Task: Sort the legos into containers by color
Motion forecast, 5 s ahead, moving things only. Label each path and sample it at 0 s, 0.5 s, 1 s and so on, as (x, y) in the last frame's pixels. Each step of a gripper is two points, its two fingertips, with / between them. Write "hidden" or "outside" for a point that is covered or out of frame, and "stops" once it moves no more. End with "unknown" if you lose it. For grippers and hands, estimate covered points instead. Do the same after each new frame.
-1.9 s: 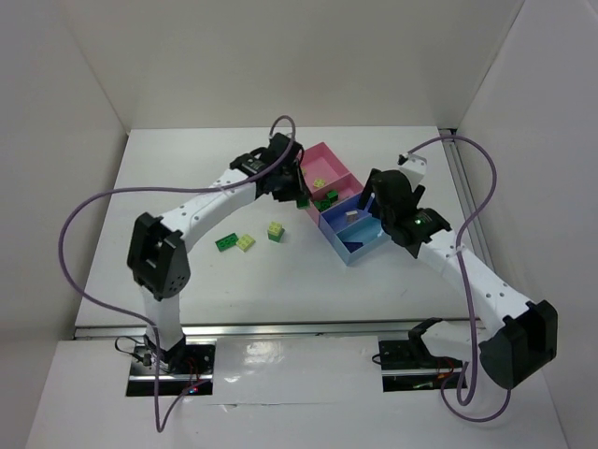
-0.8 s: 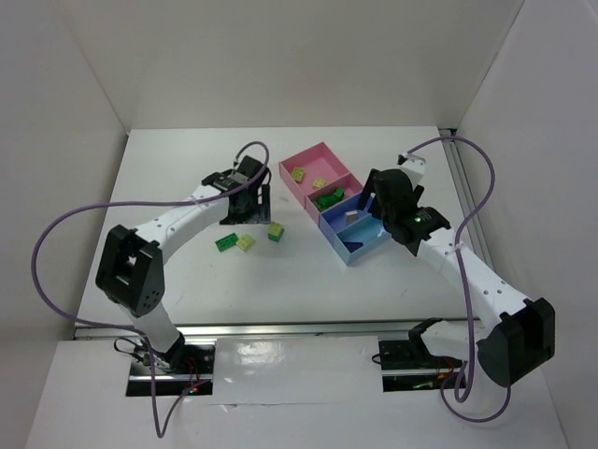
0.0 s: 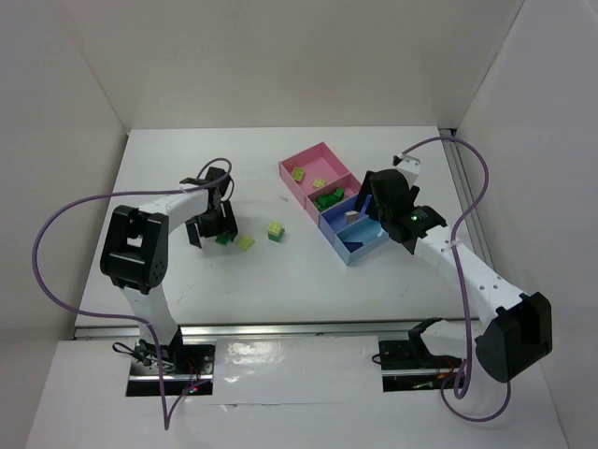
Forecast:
long dark green brick: (225, 239) (225, 234) (291, 191) (308, 194) (322, 200) stops
lime green brick: (246, 242) (246, 242) (246, 242) (246, 242) (246, 242) (246, 242) (243, 241) hidden (306, 168) (324, 174) (331, 177)
robot's left gripper: (201, 246)/(228, 239) (217, 238)/(222, 236) (283, 188)/(288, 188) (315, 192)/(334, 192) (254, 215)/(283, 218) (222, 250)/(251, 251) (236, 244)/(244, 243) (249, 206)/(254, 206) (292, 167)/(312, 165) (260, 201)/(288, 203) (260, 229)/(281, 232)

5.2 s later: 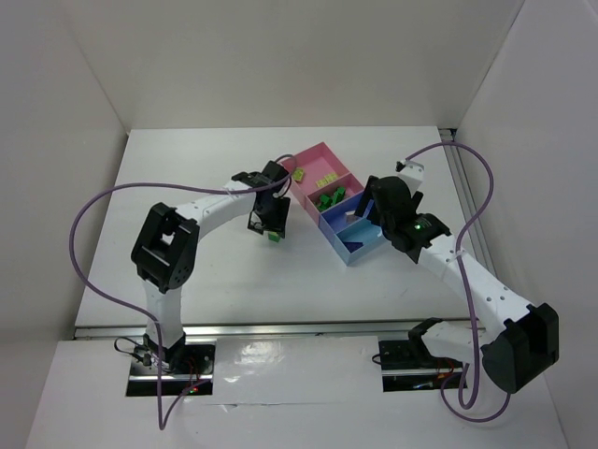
lime green brick: (274, 232) (276, 231) (281, 223) (285, 211) (283, 206) (282, 206) (282, 204) stops
square dark green brick: (274, 236) (276, 236) (283, 228) (292, 215) (289, 210) (288, 210) (288, 207) stops
square dark green brick: (275, 238) (276, 238) (284, 231) (298, 216) (297, 213) (294, 214) hidden hidden (330, 198) stops
robot's left gripper: (263, 233)/(280, 235) (271, 229)/(278, 230) (275, 217)/(280, 218) (281, 209)/(283, 208) (283, 206)/(282, 206) (282, 208)/(281, 209) (279, 202)/(279, 203) stops
robot's right gripper: (364, 203)/(392, 213) (363, 204)/(391, 213) (349, 208)/(378, 214) (304, 214)/(324, 205) (291, 215)/(304, 206) (289, 216)/(291, 214) (307, 206)/(313, 205) (329, 196)/(339, 198) (324, 193)/(338, 194) (327, 180)/(340, 180) (297, 196)/(314, 187)

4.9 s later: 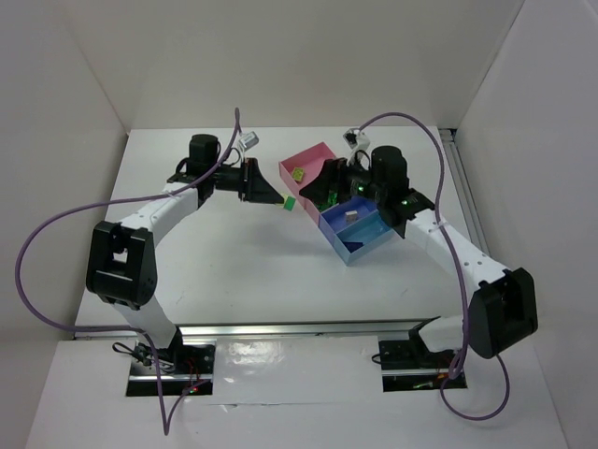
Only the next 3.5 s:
lime green brick: (283, 200) (282, 202) (283, 203) (282, 197) (289, 189) (300, 186) stops
square dark green brick: (290, 203) (288, 205) (288, 206) (304, 204) (324, 199) (337, 194) (345, 192) (348, 193)
robot's left gripper: (281, 201)/(282, 201) (281, 203)/(281, 202) (282, 204)/(281, 204) (280, 201)/(280, 201) (304, 171)/(306, 170) (304, 175)/(321, 165) (296, 177)/(313, 168) (253, 201)/(278, 199)
robot's right gripper: (301, 191)/(321, 184) (290, 206)/(298, 198) (285, 208)/(290, 202) (292, 207)/(296, 204) (335, 192)/(344, 193) (348, 186)/(358, 189) (335, 176)/(362, 182) (387, 170)/(416, 187)

